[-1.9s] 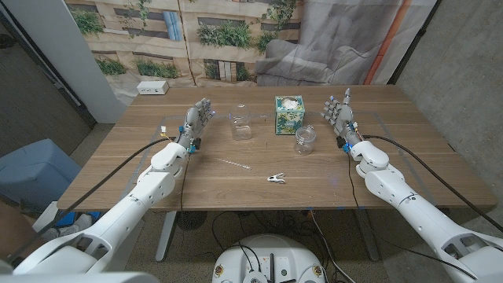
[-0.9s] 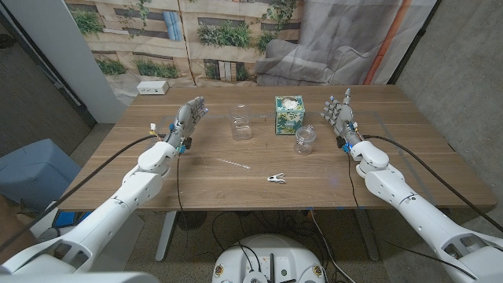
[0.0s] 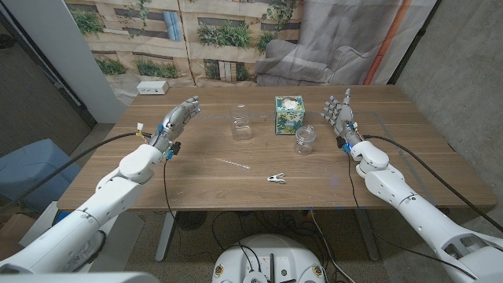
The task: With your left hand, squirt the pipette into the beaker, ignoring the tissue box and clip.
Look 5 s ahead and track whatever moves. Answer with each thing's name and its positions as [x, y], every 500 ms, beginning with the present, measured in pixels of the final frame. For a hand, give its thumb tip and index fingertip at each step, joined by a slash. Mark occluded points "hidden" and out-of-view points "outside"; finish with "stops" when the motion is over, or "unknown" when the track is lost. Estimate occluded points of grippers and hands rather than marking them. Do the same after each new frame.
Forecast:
left robot hand: [196, 101]/[197, 97] [204, 107]/[203, 97] [214, 114]/[212, 99] [225, 124]/[223, 105] [231, 135]/[233, 112] [232, 144]/[241, 120] [234, 151]/[245, 127] [237, 157]/[249, 134] [237, 161]/[250, 139] [237, 163]/[251, 142] [237, 164]/[251, 146]

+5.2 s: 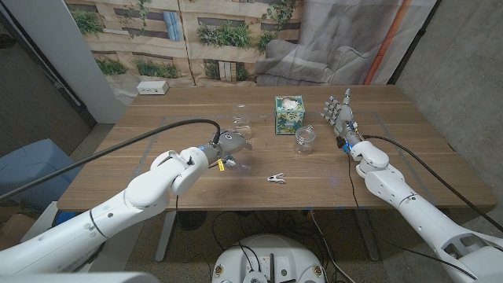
left robot hand: [237, 165]/[251, 147] [238, 169]/[250, 150] [240, 172]/[249, 153] [242, 172]/[247, 157] [245, 171]/[247, 164] [247, 171]/[249, 167] stops

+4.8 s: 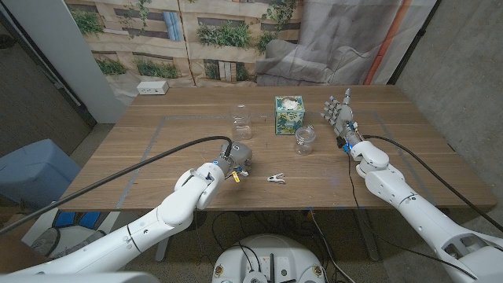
clear plastic pipette: hidden hidden hidden hidden hidden hidden hidden [229, 141] [227, 136] [225, 133] [223, 130]
left robot hand: [248, 175]/[249, 168] [246, 174]/[248, 169] [244, 173]/[246, 168] [241, 170]/[244, 165] [240, 167]/[243, 161] [237, 162]/[241, 155] [234, 155]/[240, 149] [238, 144]/[241, 139] [236, 137]/[240, 131] [233, 132]/[237, 127] [229, 127]/[233, 122]

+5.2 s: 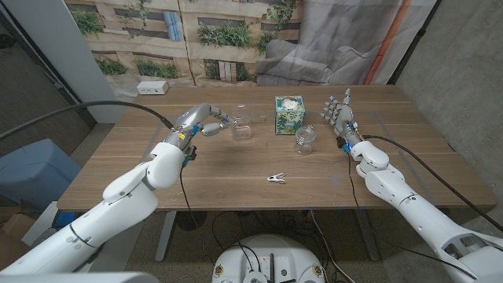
clear plastic pipette: [222, 129] [221, 126] [220, 124] [220, 122] [220, 118] [220, 113] [222, 108] [225, 102] [228, 94] [232, 90] [237, 88]
left robot hand: [227, 125]/[231, 120] [223, 120]/[226, 116] [222, 116]/[225, 112] [222, 112]/[224, 108] [222, 108]/[223, 103] [221, 103]/[222, 98] [221, 97]/[222, 91] [222, 90]/[223, 84] [224, 79]/[224, 74] [228, 75]/[227, 70] [234, 73]/[232, 68]

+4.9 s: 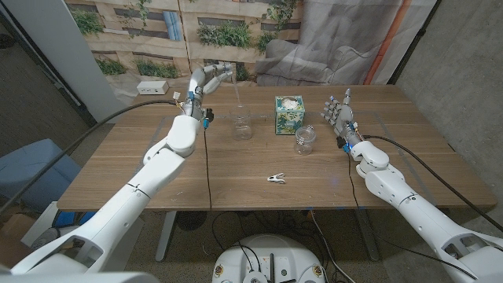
clear plastic pipette: [235, 87] [244, 90] [250, 92] [250, 95] [250, 97] [249, 99] [248, 101] stops
left robot hand: [232, 72]/[230, 67] [242, 76]/[241, 71] [248, 78]/[248, 73] [249, 80]/[249, 76] [249, 83]/[249, 78] [247, 86]/[247, 81] [246, 88]/[245, 84] [243, 90]/[242, 85] [241, 92]/[240, 87] stops

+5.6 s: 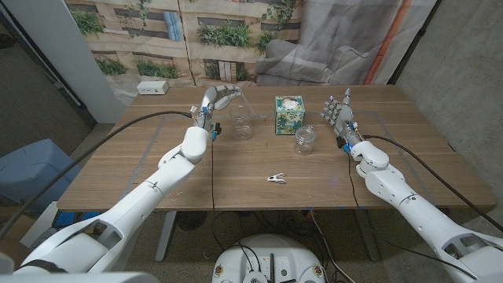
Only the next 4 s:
clear plastic pipette: [246, 103] [250, 95] [250, 89] [247, 86] [242, 82] [238, 80] [235, 81] [233, 85] [233, 91]
left robot hand: [240, 93]/[239, 88] [243, 86]/[241, 81] [244, 80]/[243, 75] [241, 76]/[241, 71] [238, 71]/[237, 66] [235, 68]/[234, 64] [232, 69]/[232, 64] [230, 74]/[231, 69] [230, 80]/[231, 74]

